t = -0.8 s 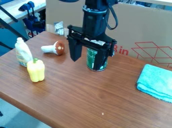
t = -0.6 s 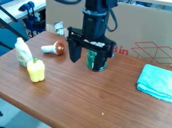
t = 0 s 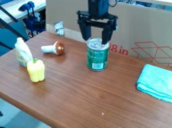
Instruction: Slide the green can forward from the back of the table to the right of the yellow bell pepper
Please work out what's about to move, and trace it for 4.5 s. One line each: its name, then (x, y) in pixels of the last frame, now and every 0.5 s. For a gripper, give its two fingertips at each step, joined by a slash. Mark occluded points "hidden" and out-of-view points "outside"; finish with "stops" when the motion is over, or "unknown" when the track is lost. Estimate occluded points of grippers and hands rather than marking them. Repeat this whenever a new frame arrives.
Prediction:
green can: (97, 55) (97, 55) (97, 55) (97, 55) (94, 57) (90, 60) (84, 67) (76, 79) stops
black robot gripper: (86, 40)/(104, 44) (94, 44)/(112, 47) (96, 43)/(113, 46) (96, 44)/(112, 48) (93, 48)/(109, 53) (89, 54)/(105, 59) (83, 68)/(102, 74) (78, 90)/(100, 99) (76, 84)/(100, 93) (76, 75)/(99, 86)

